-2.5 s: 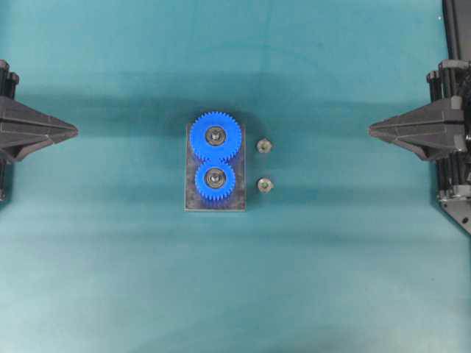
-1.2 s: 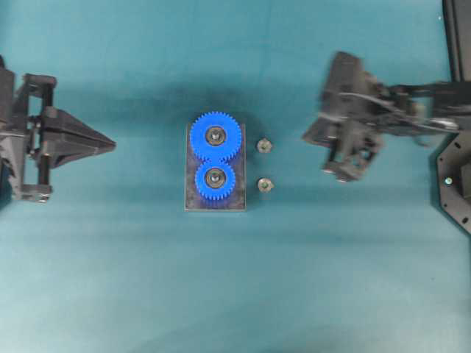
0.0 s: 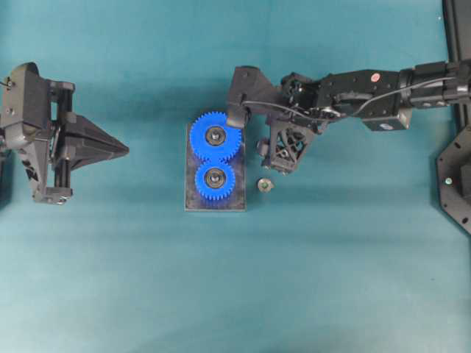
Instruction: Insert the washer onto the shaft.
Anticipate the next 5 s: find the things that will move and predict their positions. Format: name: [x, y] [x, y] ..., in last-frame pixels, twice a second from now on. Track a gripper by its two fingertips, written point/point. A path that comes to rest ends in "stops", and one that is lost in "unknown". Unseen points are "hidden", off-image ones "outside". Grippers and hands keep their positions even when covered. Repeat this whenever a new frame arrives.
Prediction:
robot's right gripper: [259, 155]/[269, 121] [259, 159]/[268, 125] [258, 162]/[266, 128] [259, 159]/[267, 131] [262, 153]/[267, 135] [254, 144]/[257, 130] [217, 147]/[219, 131] [212, 137]/[213, 121] [212, 141]/[213, 125] [214, 141]/[215, 125] [211, 145]/[215, 107]

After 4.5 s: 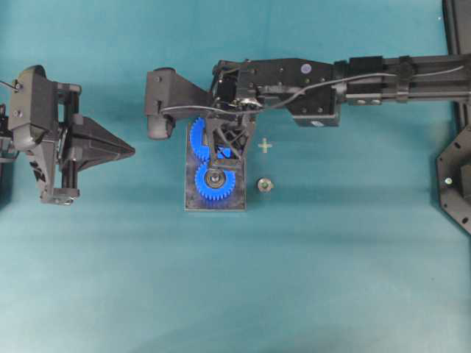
robot's right gripper: [214, 141]/[216, 125] [211, 145]/[215, 107] [252, 155]/[255, 113] [272, 193]/[280, 157] [257, 205]/[264, 171] [259, 207]/[266, 173] [261, 198]/[266, 177] [265, 196]/[268, 181] [237, 181]/[239, 164] [210, 185]/[209, 167] [212, 187]/[212, 170]

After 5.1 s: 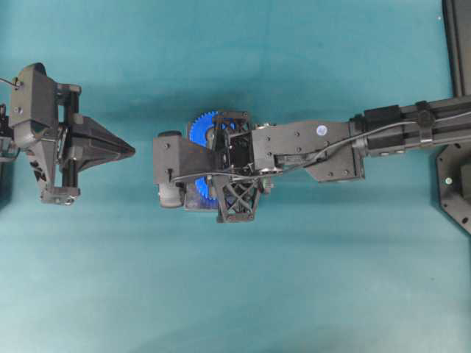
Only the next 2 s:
robot's right gripper: [212, 188]/[212, 170] [213, 188]/[213, 169] [213, 191]/[213, 155] [243, 158]/[244, 149] [282, 145]/[282, 143]

